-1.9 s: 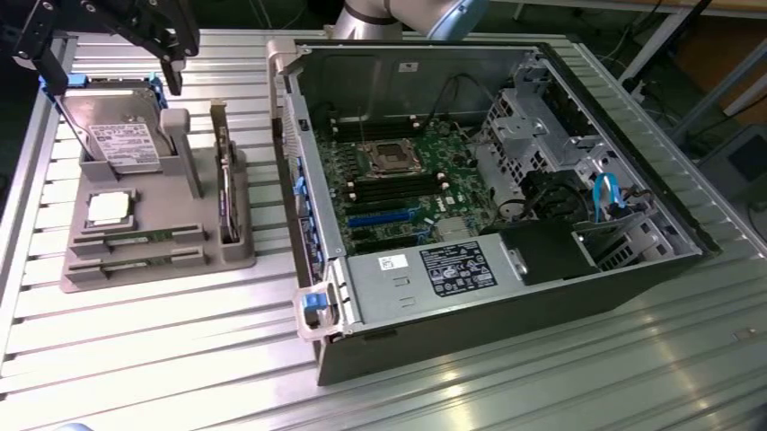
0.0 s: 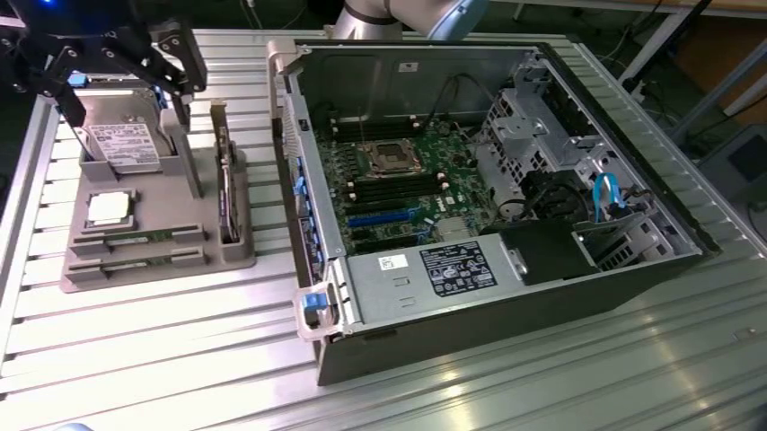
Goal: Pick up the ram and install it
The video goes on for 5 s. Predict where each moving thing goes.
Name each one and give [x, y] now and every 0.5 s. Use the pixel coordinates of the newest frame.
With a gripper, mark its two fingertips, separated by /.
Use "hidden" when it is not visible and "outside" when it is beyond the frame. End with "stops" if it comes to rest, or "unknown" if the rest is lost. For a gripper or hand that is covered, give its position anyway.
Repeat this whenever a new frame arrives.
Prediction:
black two-finger gripper: [78, 125]/[187, 128] [86, 139]/[189, 140] [102, 146]/[180, 147] [117, 149]/[169, 150] [126, 151]/[160, 150] [128, 154]/[157, 149] [129, 157]/[157, 148] [131, 160]/[157, 147] [133, 163]/[156, 147] [135, 166]/[155, 147] [138, 169]/[153, 148]

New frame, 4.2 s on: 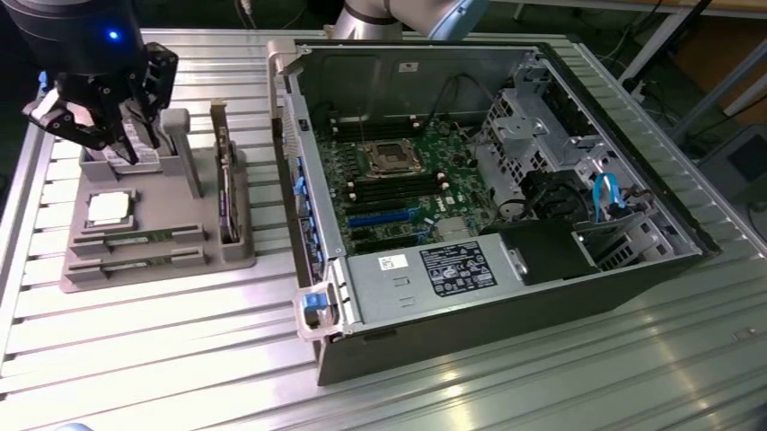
black two-finger gripper: [134, 164]/[156, 147] [136, 167]/[154, 148] [140, 170]/[153, 149] [144, 172]/[151, 151] [148, 174]/[150, 153] [145, 183]/[146, 161] [140, 193]/[142, 170] [135, 203]/[137, 180] [131, 214]/[133, 190] [129, 225]/[131, 201] [131, 230]/[132, 207]

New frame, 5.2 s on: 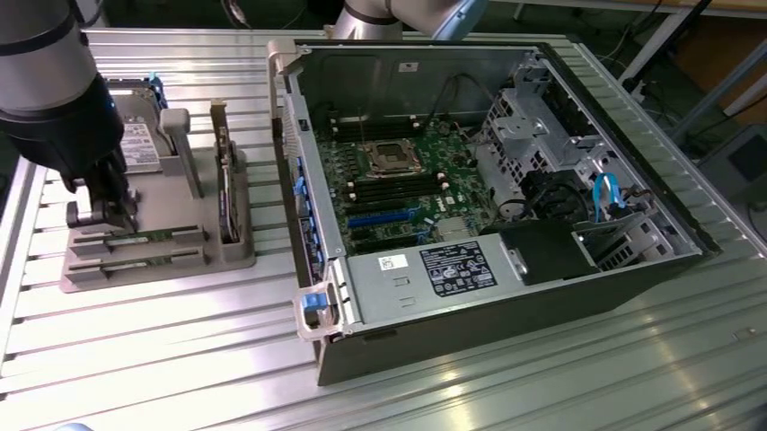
black two-finger gripper: [132, 232]/[133, 210] [136, 246]/[138, 224] [139, 255]/[140, 232] [140, 258]/[141, 235] [143, 263]/[143, 241] [144, 265]/[144, 244] [146, 267]/[146, 247] [146, 267]/[146, 249] stops

